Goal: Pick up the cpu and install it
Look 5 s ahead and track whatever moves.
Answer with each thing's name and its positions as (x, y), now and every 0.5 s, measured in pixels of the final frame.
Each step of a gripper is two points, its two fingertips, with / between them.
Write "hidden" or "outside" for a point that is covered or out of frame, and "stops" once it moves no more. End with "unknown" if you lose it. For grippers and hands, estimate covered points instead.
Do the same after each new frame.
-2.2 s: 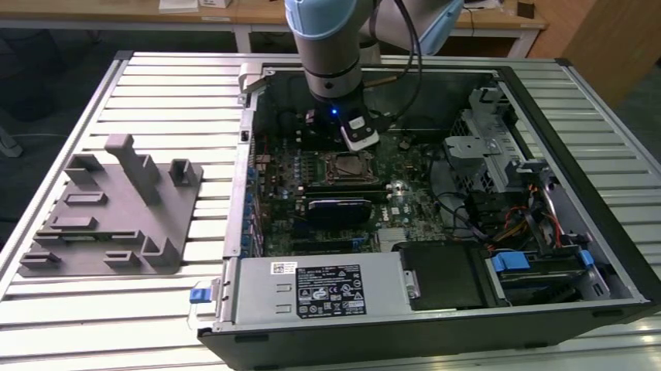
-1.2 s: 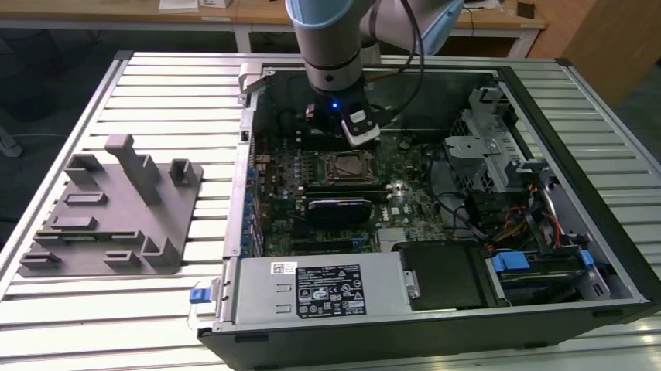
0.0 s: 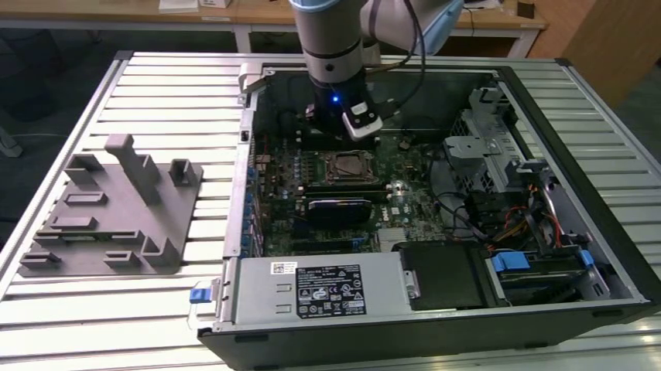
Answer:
gripper: (349, 155)/(349, 155) (350, 161)/(350, 161) (351, 167)/(351, 167) stops

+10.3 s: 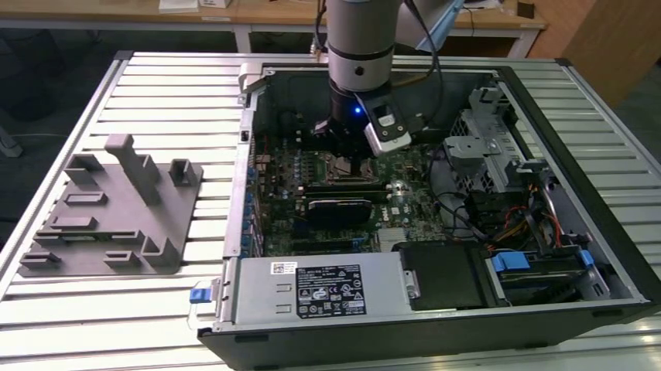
gripper: (357, 181)/(357, 181) (356, 182)/(356, 182) (354, 184)/(354, 184) (350, 186)/(350, 186) (344, 188)/(343, 188) (339, 190)/(339, 190) (337, 192)/(336, 192) (335, 192)/(334, 192) (332, 192)/(331, 192) stops

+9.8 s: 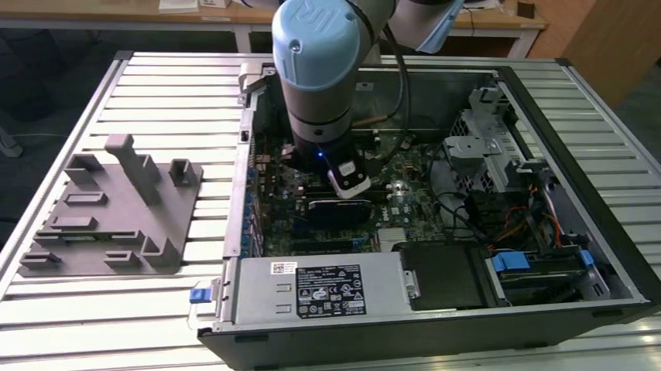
gripper: (326, 188)/(326, 188) (327, 185)/(326, 185) (327, 179)/(327, 179) (327, 173)/(327, 173) (329, 174)/(329, 174) (335, 175)/(335, 175) (342, 173)/(342, 173) (347, 171)/(347, 171) (349, 168)/(349, 168) (352, 166)/(351, 166) (355, 166)/(355, 166)

